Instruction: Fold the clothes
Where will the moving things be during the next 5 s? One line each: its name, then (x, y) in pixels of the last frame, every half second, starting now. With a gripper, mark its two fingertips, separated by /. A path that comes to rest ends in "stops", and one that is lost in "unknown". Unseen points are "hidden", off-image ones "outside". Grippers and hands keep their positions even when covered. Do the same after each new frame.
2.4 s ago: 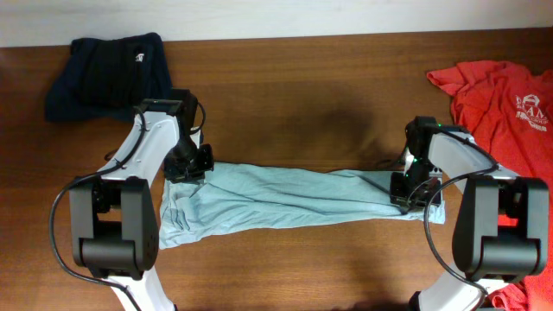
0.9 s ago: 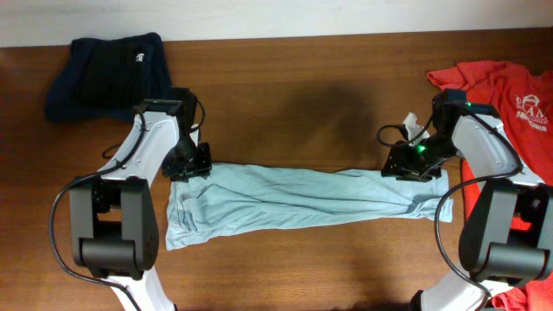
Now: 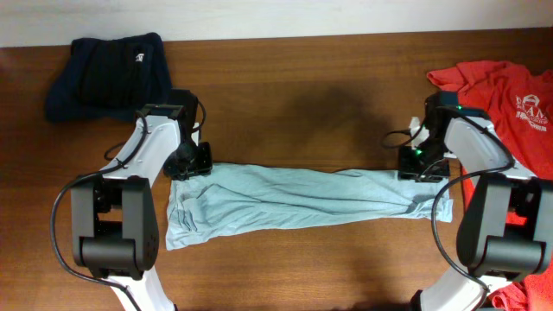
light blue garment: (292, 200) (292, 200) (292, 200) (292, 199) (293, 199) (302, 195) (317, 190) (323, 187) (315, 189) (302, 191) (289, 194)
robot's left gripper: (189, 177)/(204, 174) (188, 177)/(204, 174) (188, 177)/(204, 174) (188, 176)/(204, 174) (188, 176)/(204, 173) (194, 119)/(210, 115) (159, 111)/(178, 105) (114, 121)/(134, 113) stops
robot's right gripper: (400, 178)/(416, 180) (425, 176)/(443, 182) (437, 175)/(459, 186) (430, 181)/(448, 191) (437, 182)/(437, 182) (442, 173)/(443, 173) (466, 153)/(466, 153) (466, 142)/(466, 142) (398, 141)/(399, 141) (350, 142)/(350, 142) (313, 159)/(313, 159)

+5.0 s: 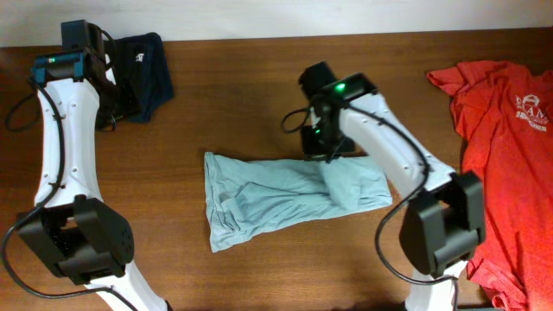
robot's right gripper: (316, 158)/(316, 158) (282, 167)/(300, 162) (337, 161)/(343, 160) (338, 187)/(340, 186) (307, 195)/(309, 195) (315, 191)/(328, 190) (327, 195)/(340, 193) (316, 197)/(321, 197) (291, 207)/(298, 204) (299, 188)/(320, 183) (349, 173)/(353, 173)

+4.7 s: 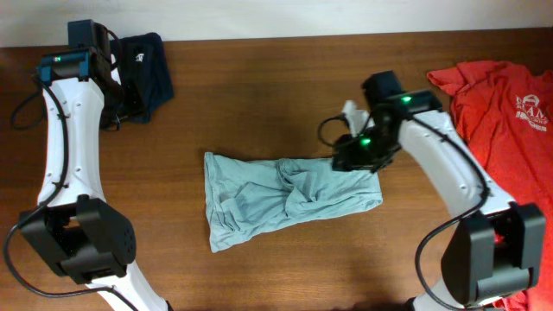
light blue garment: (285, 194) (285, 194) (285, 194) (285, 194) (285, 194) (285, 194) (285, 194) (285, 194) (309, 187) (340, 179) (365, 174)
robot's right gripper: (332, 168)/(348, 167) (351, 191)/(355, 191) (355, 208)/(359, 208) (346, 164)/(350, 164) (312, 176)/(315, 175) (304, 185)/(308, 185) (364, 162)/(385, 165) (361, 179)/(380, 180) (366, 184)/(366, 184) (420, 158)/(420, 158) (440, 140)/(440, 141)

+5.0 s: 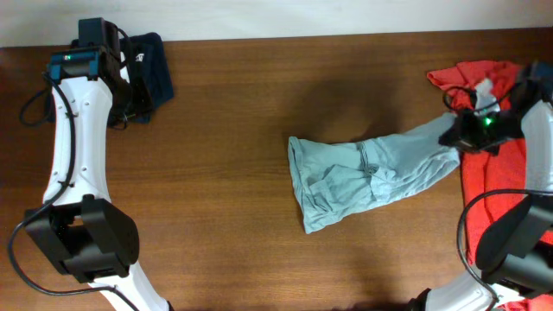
light blue garment: (365, 174) (350, 176) (340, 178) (338, 180) (330, 184) stops
robot's left gripper: (126, 117)/(147, 110) (128, 115)/(148, 108) (134, 122)/(154, 115) (134, 122)/(154, 115) (134, 122)/(154, 115) (153, 117)/(165, 112) (252, 119)/(252, 119) (292, 148)/(292, 148) (304, 156)/(304, 156) (306, 165)/(306, 165) (304, 170)/(304, 170)
robot's right gripper: (440, 140)/(440, 141) (387, 144)/(387, 144) (338, 162)/(340, 161) (312, 188)/(314, 187) (294, 196)/(305, 188) (289, 187)/(304, 178) (330, 185)/(331, 185) (340, 194)/(341, 194) stops

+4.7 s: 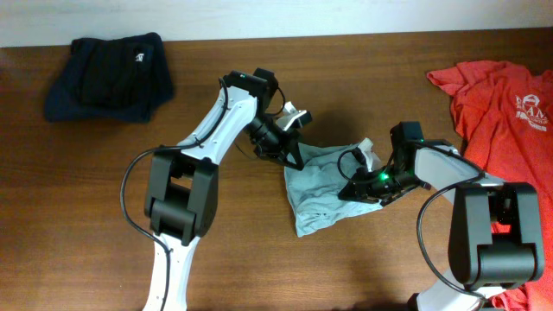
light blue garment: (330, 184) (330, 184) (327, 181) (320, 174) stops
robot's left gripper: (303, 167)/(303, 167) (307, 172)/(307, 172) (304, 171)/(304, 171) (293, 150)/(294, 150) (294, 156)/(294, 156) (298, 184)/(298, 185) (295, 201)/(295, 201) (290, 152)/(294, 153) (282, 150)/(286, 151) (281, 160)/(283, 160) (277, 142)/(284, 143)
robot's right gripper: (341, 197)/(341, 197) (340, 197)/(341, 197) (344, 202)/(344, 202) (346, 203)/(347, 203) (338, 165)/(338, 165) (341, 152)/(342, 152) (345, 155)/(345, 155) (347, 150)/(347, 150) (353, 174)/(354, 174) (353, 182)/(353, 182) (357, 162)/(377, 161)

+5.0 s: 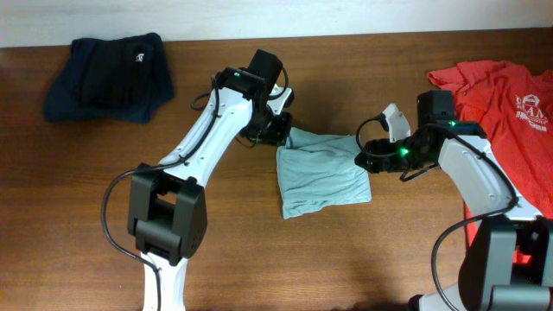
light blue garment: (321, 172) (321, 172) (321, 172) (321, 172) (322, 172) (325, 173) (328, 173) (326, 173) (319, 172) (308, 162) (290, 130)
robot's left gripper: (277, 142)/(284, 143) (278, 164)/(285, 165) (274, 165)/(290, 167) (271, 158)/(299, 160) (268, 151)/(298, 158) (278, 152)/(311, 165) (280, 150)/(314, 163) (297, 157)/(311, 161) (296, 161)/(298, 161) (283, 142)/(285, 142) (276, 112)/(278, 113)
robot's right gripper: (357, 162)/(377, 161) (353, 166)/(372, 165) (350, 167)/(368, 165) (349, 167)/(367, 166) (349, 167)/(367, 166) (349, 168)/(367, 167) (349, 168)/(367, 167) (349, 168)/(367, 167) (349, 160)/(367, 159) (371, 121)/(405, 121) (377, 123)/(414, 123)

